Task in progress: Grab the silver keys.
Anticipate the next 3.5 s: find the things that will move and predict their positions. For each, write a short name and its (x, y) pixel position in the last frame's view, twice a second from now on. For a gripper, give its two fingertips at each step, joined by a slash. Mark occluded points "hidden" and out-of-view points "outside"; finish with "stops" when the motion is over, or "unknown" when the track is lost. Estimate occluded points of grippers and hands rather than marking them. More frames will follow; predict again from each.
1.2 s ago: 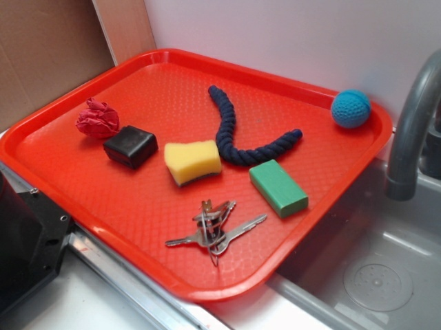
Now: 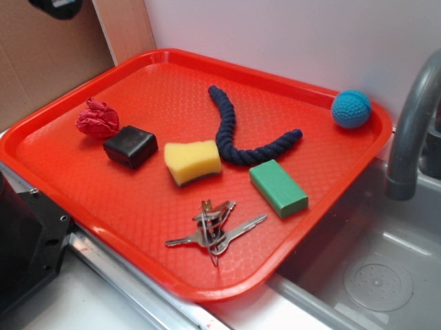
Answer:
silver keys on a ring: (213, 231) (213, 231) (213, 231) (213, 231) (212, 231) (205, 227) (114, 144) (45, 65)
robot's right gripper: outside/(63, 5) (62, 43)/(117, 53) (143, 147)/(213, 155) (186, 210)/(250, 227) (204, 245)/(244, 258) (186, 222)/(202, 228) (97, 105)/(109, 109) (19, 19)/(29, 20)

